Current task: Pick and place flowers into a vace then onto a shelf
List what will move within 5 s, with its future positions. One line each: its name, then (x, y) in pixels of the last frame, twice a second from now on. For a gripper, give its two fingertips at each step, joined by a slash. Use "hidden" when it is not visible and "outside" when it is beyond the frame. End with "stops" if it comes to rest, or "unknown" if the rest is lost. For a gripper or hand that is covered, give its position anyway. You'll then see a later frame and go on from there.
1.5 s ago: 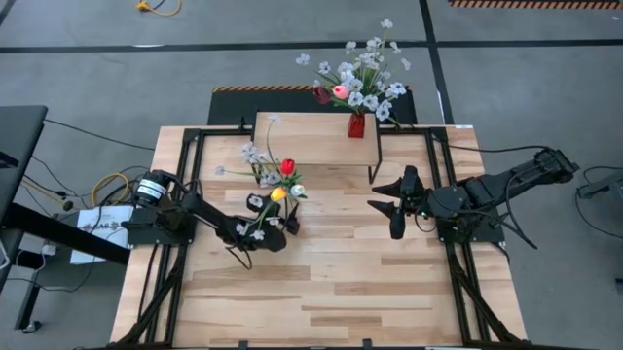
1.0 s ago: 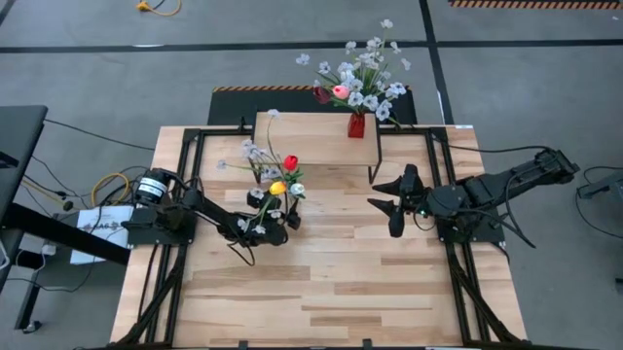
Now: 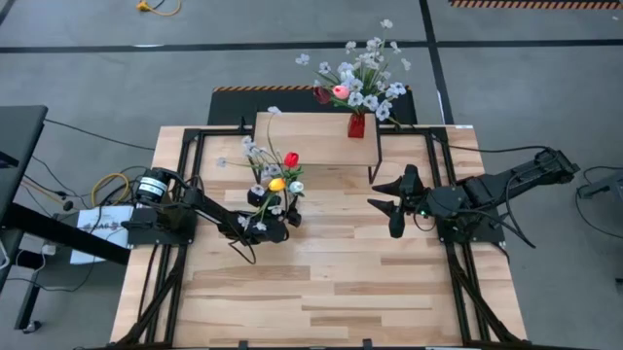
clear glass vase with flowers: (272, 178) (271, 177) (270, 177) (273, 181) (276, 187) (274, 185) (262, 162) (255, 134) (256, 116) (256, 98) (251, 95)
robot's left gripper: (281, 185)/(299, 195) (287, 189)/(296, 194) (287, 189)/(296, 195) (288, 194)/(297, 200) (295, 197)/(304, 204) (299, 187)/(309, 193) (285, 164)/(297, 169) (276, 135)/(289, 139) (272, 126)/(284, 129) stops

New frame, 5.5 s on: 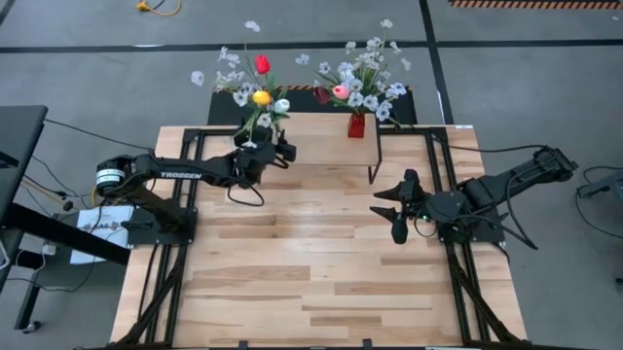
clear glass vase with flowers: (254, 96) (256, 97) (258, 98) (259, 99) (266, 108) stops
robot's left gripper: (270, 125)/(285, 129) (272, 126)/(286, 131) (273, 127)/(288, 133) (272, 127)/(290, 135) (276, 132)/(294, 142) (272, 138)/(291, 148) (258, 144)/(277, 155) (256, 184)/(258, 204) (188, 173)/(176, 198) (209, 200)/(196, 222) (232, 216)/(221, 236)
robot's right gripper: (370, 207)/(373, 196) (370, 207)/(373, 196) (370, 207)/(373, 196) (370, 207)/(373, 196) (370, 207)/(373, 196) (370, 208)/(373, 196) (370, 210)/(373, 198) (370, 210)/(373, 198) (378, 193)/(379, 181) (392, 205)/(389, 193) (391, 218)/(387, 207)

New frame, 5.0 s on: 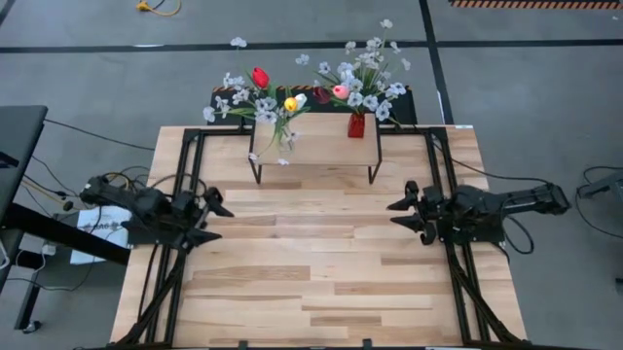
robot's left gripper: (232, 216)/(221, 236) (238, 220)/(228, 239) (242, 227)/(233, 243) stops

